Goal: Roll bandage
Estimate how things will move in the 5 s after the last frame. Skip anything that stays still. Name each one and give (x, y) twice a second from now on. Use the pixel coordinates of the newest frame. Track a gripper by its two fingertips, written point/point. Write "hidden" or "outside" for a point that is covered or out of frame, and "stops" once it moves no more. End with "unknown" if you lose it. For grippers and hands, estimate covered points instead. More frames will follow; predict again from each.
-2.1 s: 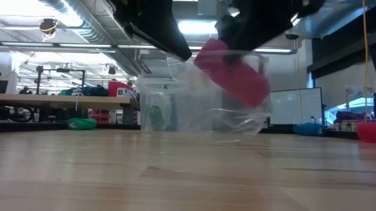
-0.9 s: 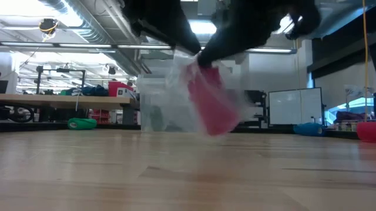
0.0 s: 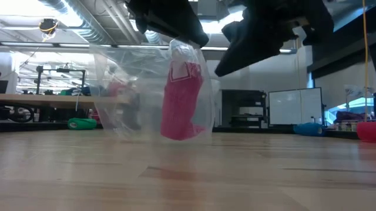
pink bandage roll: (182, 101) (180, 99) (160, 74) (182, 85) (202, 61) (216, 37) (225, 62) (234, 88) (239, 92) (243, 91) (232, 94)
clear zip bag: (154, 91) (150, 88) (143, 67) (162, 80) (183, 60) (199, 38) (206, 53) (213, 67) (216, 70) (218, 70) (214, 71)
robot's left gripper: (202, 42)/(204, 41) (208, 40)/(210, 39) (219, 32)/(221, 31) (218, 31)/(219, 30) outside outside outside outside (187, 12)/(190, 8) (157, 16)/(158, 6) (196, 6)/outside
robot's right gripper: (221, 72)/(221, 72) (208, 81)/(208, 81) (190, 70)/(190, 70) (223, 68)/(223, 68) (297, 39)/(296, 40) (294, 59)/(279, 74) (284, 29)/(267, 44) (275, 44)/(274, 45) (276, 40)/(276, 40) stops

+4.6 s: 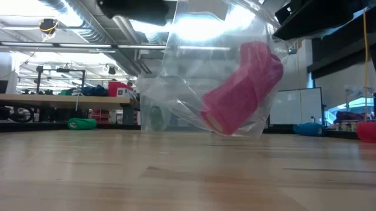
pink bandage roll: (243, 91) (229, 95) (215, 100) (207, 103) (208, 103) (197, 103) (173, 96) (153, 84) (151, 81) (145, 79) (172, 75)
clear zip bag: (219, 70) (212, 71) (206, 71) (203, 72) (203, 72) (195, 71) (176, 68) (159, 61) (156, 59) (153, 59) (174, 59)
robot's left gripper: (164, 21)/(166, 11) (197, 7)/outside (199, 4)/(199, 4) (199, 3)/(199, 3) (199, 3)/(199, 3) outside outside outside outside outside outside
robot's right gripper: (276, 38)/(276, 38) (276, 38)/(275, 38) (283, 37)/(280, 40) outside outside outside (205, 2)/(204, 3) (210, 11)/(209, 14) outside (205, 2)/(204, 5) (211, 42)/(209, 44)

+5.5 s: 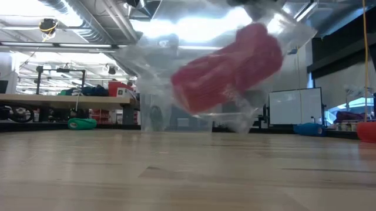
pink bandage roll: (227, 71) (210, 85) (181, 81) (159, 79) (156, 78) (155, 73) (160, 81) (162, 81) (170, 86) (179, 93) (178, 92)
clear zip bag: (216, 59) (196, 62) (177, 60) (164, 59) (161, 58) (153, 56) (161, 59) (165, 62) (166, 65) (168, 69) (172, 69)
robot's left gripper: outside outside outside outside outside outside outside outside outside (205, 4)/outside (206, 2)/(207, 0)
robot's right gripper: outside/(232, 4) outside/(215, 2) outside (217, 2)/(216, 3) (244, 17)/(238, 26) (237, 43)/(230, 50) (251, 36)/(242, 44) (225, 35)/(216, 44) (222, 42)/(221, 43) (224, 45)/(224, 45) (224, 45)/(223, 45)

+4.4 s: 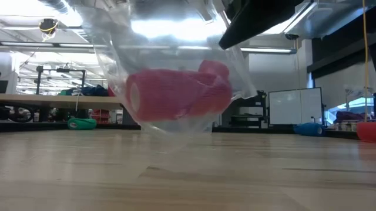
pink bandage roll: (179, 93) (178, 92) (177, 91) (177, 90) (180, 89) (177, 85) (176, 89) (180, 94) (186, 100) (194, 110) (202, 120)
clear zip bag: (167, 69) (171, 69) (174, 69) (178, 68) (181, 66) (174, 62) (175, 64) (178, 68) (186, 78) (200, 92) (214, 107)
robot's left gripper: (206, 0)/outside (205, 4)/outside (206, 0)/(206, 0) outside outside outside outside outside (208, 26)/(209, 26) (185, 46)/(189, 47) (175, 56)/(177, 56)
robot's right gripper: (224, 45)/(223, 45) (224, 45)/(224, 45) (246, 24)/(240, 31) outside/(207, 5) outside/(208, 2) (219, 18)/(218, 21) (243, 68)/(241, 69) (257, 64)/(252, 67) (267, 48)/(257, 47) (244, 89)/(240, 87) (233, 94)/(234, 94)

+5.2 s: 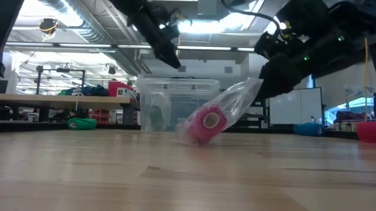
clear lid with black handle: (178, 83) (178, 83) (179, 81) (180, 66) (171, 37) (141, 24) (90, 84) (75, 125) (79, 134) (82, 134) (82, 134)
robot's left gripper: (176, 66)/(178, 64) (180, 78)/(180, 77) (178, 83)/(178, 83) (182, 65)/(182, 65) (173, 31)/(173, 31) (145, 18)/(145, 18) (107, 78)/(107, 79) (97, 116)/(97, 119) (96, 121)/(94, 129) (117, 101)/(115, 105) (137, 78)/(139, 79)
robot's right gripper: (238, 101)/(239, 102) (240, 104)/(242, 104) (240, 104)/(242, 104) (241, 104)/(242, 105) (243, 108)/(244, 108) (245, 110)/(245, 108) (244, 109)/(244, 107) (243, 107)/(243, 106) stops

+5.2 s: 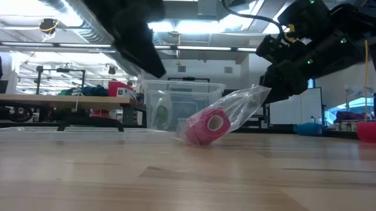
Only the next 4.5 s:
pink bandage roll: (207, 126) (206, 125) (198, 121) (193, 120) (202, 118) (214, 116) (233, 107) (234, 92) (215, 92) (236, 79)
clear zip bag: (223, 116) (220, 115) (205, 104) (200, 102) (204, 97) (212, 94) (228, 90) (230, 77) (211, 77) (226, 66)
robot's left gripper: (160, 75)/(162, 73) (179, 89)/(181, 88) (192, 81)/(195, 79) (209, 83)/(209, 80) (218, 67)/(215, 64) (224, 54)/(221, 50) (228, 42)/(226, 40) (224, 43)/(224, 43) (213, 39)/(213, 39) (219, 33)/(219, 33)
robot's right gripper: (243, 106)/(242, 105) (245, 109)/(240, 102) (224, 76)/(219, 67) (223, 69)/(216, 61) (216, 53)/(210, 46) (214, 47)/(209, 41) (213, 48)/(209, 41) (226, 39)/(225, 31) (257, 38)/(256, 41) (251, 45)/(243, 53)

